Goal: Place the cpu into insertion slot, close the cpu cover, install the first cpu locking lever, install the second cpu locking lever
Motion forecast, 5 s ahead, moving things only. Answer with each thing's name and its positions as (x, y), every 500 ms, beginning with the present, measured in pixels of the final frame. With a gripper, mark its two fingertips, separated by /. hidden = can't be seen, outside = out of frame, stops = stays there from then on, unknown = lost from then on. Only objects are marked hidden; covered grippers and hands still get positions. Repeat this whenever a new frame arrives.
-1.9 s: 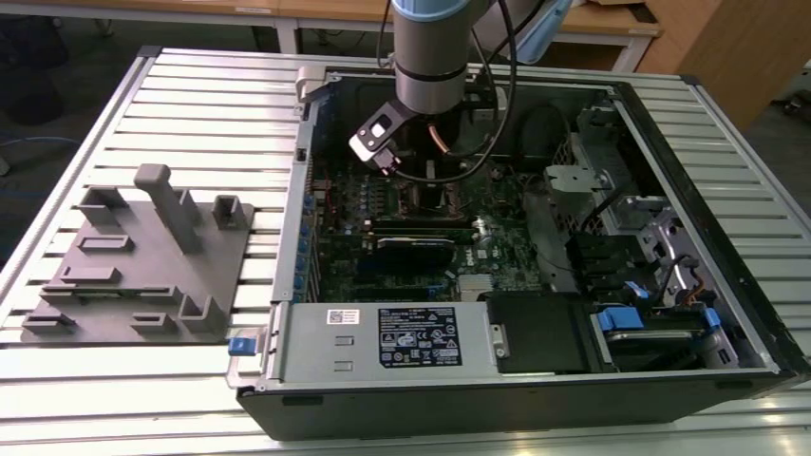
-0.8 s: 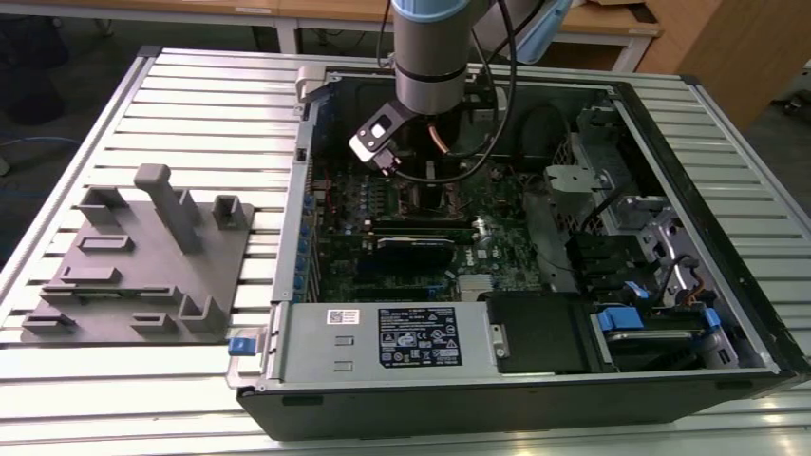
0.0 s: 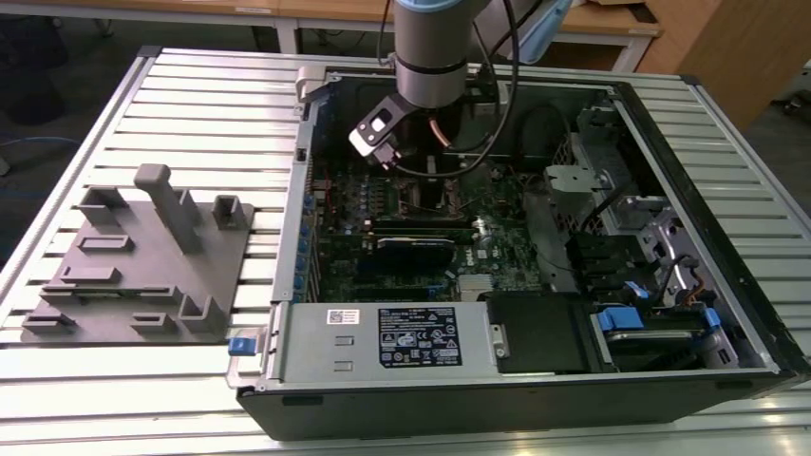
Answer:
gripper: (427, 214)/(425, 187) (428, 211)/(426, 184) (428, 211)/(426, 184) (428, 208)/(426, 188) (427, 203)/(426, 193) stops

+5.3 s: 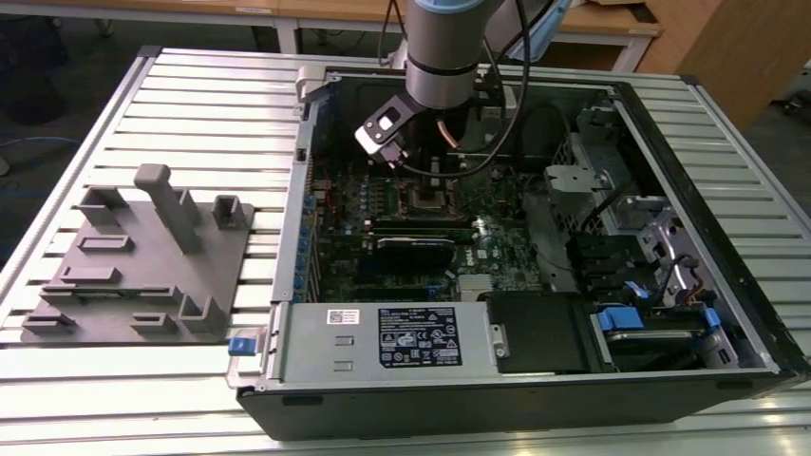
gripper: (426, 202)/(426, 202) (426, 203)/(426, 203) (426, 203)/(426, 203) (426, 201)/(426, 201) (427, 197)/(427, 197) (427, 193)/(427, 193) (428, 192)/(428, 192) (428, 192)/(428, 192) (428, 191)/(428, 191) (429, 187)/(429, 187) (429, 184)/(429, 184)

